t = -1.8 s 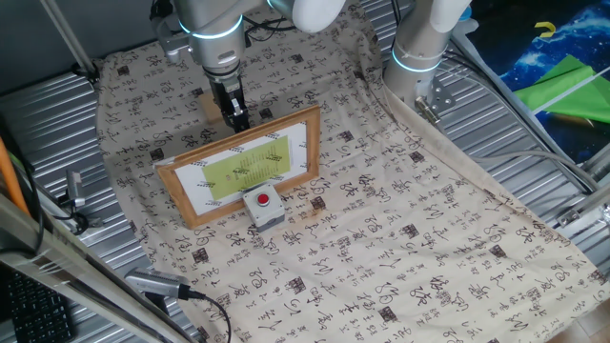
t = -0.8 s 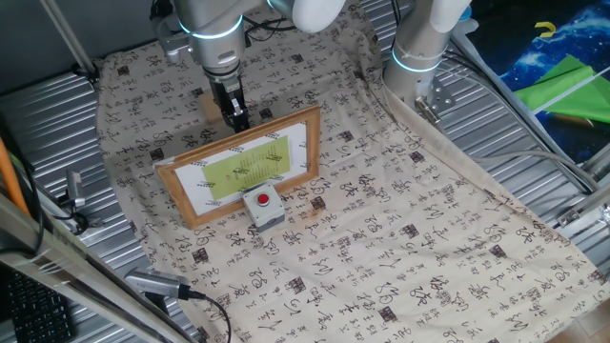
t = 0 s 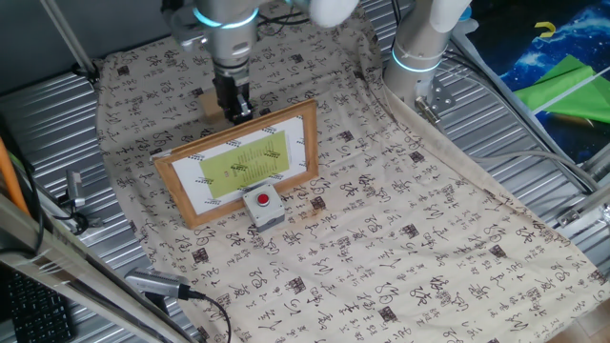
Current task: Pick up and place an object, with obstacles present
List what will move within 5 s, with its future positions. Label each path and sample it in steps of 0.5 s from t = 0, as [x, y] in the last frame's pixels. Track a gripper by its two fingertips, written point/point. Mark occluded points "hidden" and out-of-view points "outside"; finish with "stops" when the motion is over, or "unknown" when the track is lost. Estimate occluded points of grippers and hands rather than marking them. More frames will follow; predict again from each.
gripper: [243, 136]/[228, 113] [238, 132]/[232, 123] [237, 125]/[237, 125] [238, 124]/[238, 124] [238, 121]/[238, 121] [227, 97]/[227, 97] [204, 101]/[204, 101] [208, 88]/[208, 88] [213, 93]/[213, 93] stops

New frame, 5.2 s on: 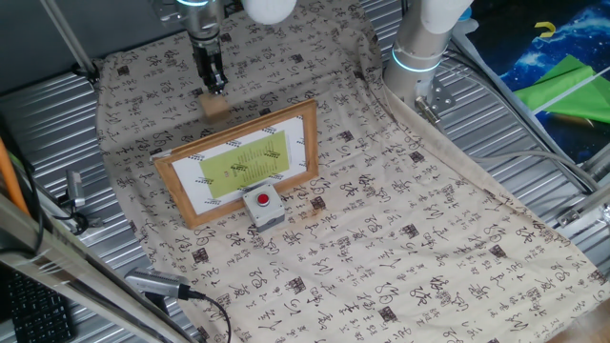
wooden block: [213, 107] [213, 107] [213, 107] [213, 107] [213, 107] [212, 105] [210, 100] [209, 95] [205, 88] [199, 79] [196, 79]
gripper: [214, 94]/[213, 93] [217, 101]/[209, 87] [220, 108]/[205, 84] [221, 112]/[206, 88] [219, 112]/[208, 92] [217, 110]/[209, 95] [214, 99]/[205, 84] [212, 99]/[203, 84] [210, 90]/[200, 75] [204, 82]/[193, 67] [200, 78]/[189, 62]

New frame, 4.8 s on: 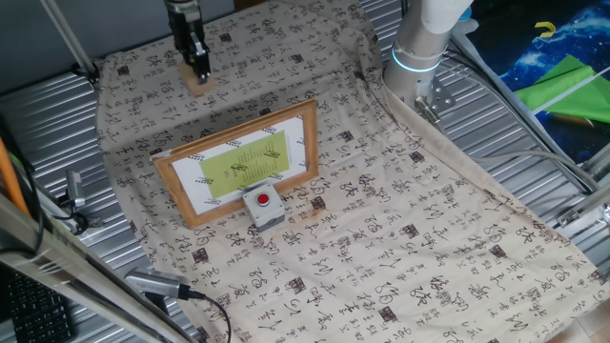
wooden block: [197, 78] [194, 80] [206, 95] [221, 121] [235, 152] [250, 182] [251, 186] [251, 186] [250, 186] [250, 186] [261, 200]
gripper: [201, 80]/[190, 64] [199, 81]/[187, 64] [212, 99]/[200, 80] [229, 123]/[217, 101] [246, 164]/[235, 140] [256, 188]/[246, 164] [257, 190]/[246, 166] [257, 191]/[245, 166] [258, 191]/[244, 167] [259, 190]/[243, 167] [268, 202]/[253, 178]

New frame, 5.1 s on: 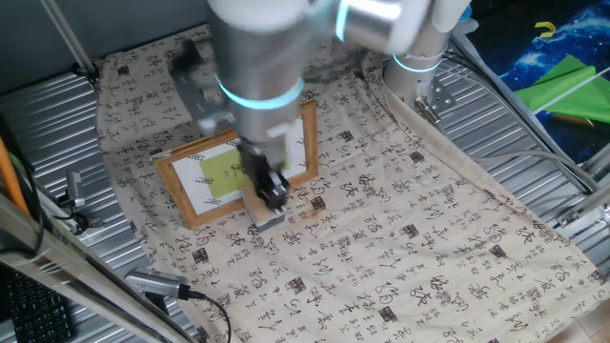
wooden block: [264, 204] [281, 216] [297, 228] [311, 238] [310, 244] [311, 243] [312, 243] [312, 243] [312, 244] [309, 247] [307, 250]
gripper: [273, 207]/[258, 183] [312, 214]/[298, 191] [321, 236]/[309, 213] [319, 246]/[308, 224] [317, 252]/[306, 230] [318, 250]/[307, 228] [318, 249]/[307, 227] [318, 250]/[307, 228] [320, 248]/[306, 228] [321, 249]/[306, 229] [317, 255]/[303, 235]

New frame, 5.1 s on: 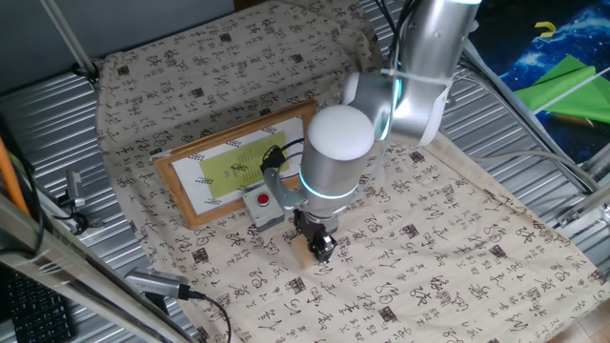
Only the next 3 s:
gripper: [315, 256]/[302, 236] [314, 256]/[301, 236] [313, 257]/[300, 237] [313, 256]/[299, 236] [316, 259]/[297, 232] [317, 256]/[297, 228] [317, 249]/[297, 220]

